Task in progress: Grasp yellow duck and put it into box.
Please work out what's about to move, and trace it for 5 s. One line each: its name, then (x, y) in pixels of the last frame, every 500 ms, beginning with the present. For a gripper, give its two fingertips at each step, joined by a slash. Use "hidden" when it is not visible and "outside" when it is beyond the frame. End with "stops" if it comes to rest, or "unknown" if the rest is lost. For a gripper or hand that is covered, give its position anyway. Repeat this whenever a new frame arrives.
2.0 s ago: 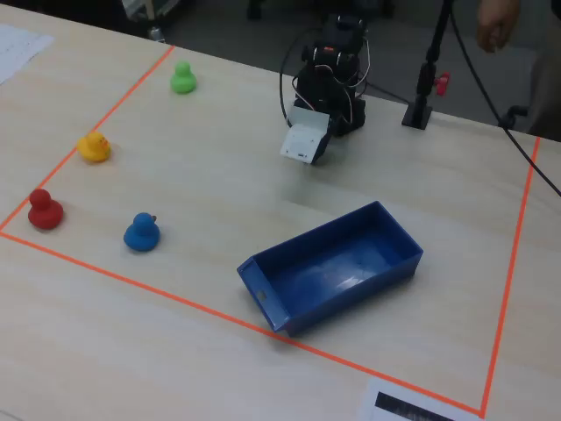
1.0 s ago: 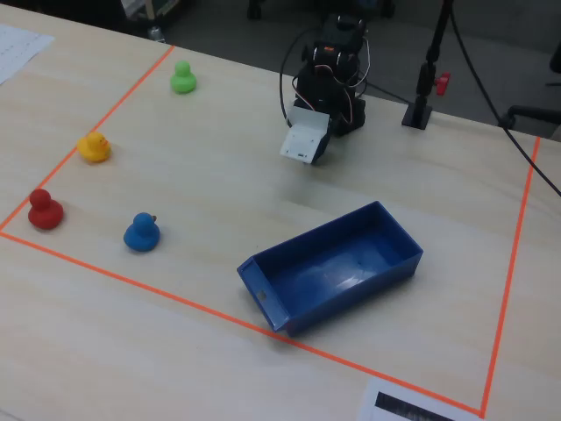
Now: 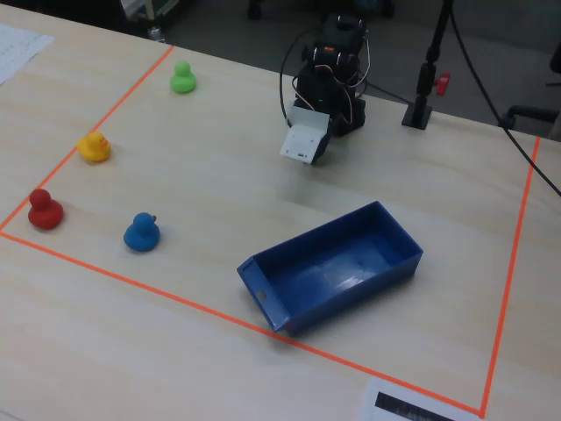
yellow duck: (94, 147) (94, 147) (94, 147) (94, 147) (94, 147) (94, 147) (94, 147) (94, 147) (94, 147) (118, 146) (147, 144)
gripper: (307, 165)/(307, 165) (307, 165)/(307, 165) (286, 172)/(287, 172) (205, 128)/(205, 128) (101, 77)/(101, 77) (110, 108)/(110, 114) (92, 117)/(90, 130) (81, 126)/(78, 141) (84, 139)/(83, 154) (83, 138)/(83, 141) (142, 145)/(143, 147)

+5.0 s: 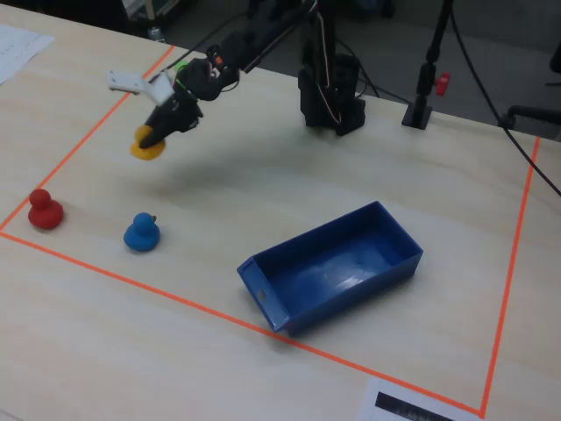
yellow duck: (147, 144) (268, 145) (324, 169) (336, 208) (349, 246) stops
gripper: (142, 145)/(143, 147) (274, 147)/(278, 148) (364, 173)/(369, 173) (377, 235)/(383, 235) (344, 256)/(348, 257) (332, 254)/(351, 256) (277, 173)/(277, 173) (307, 173)/(307, 173) (311, 167)/(311, 167) stops

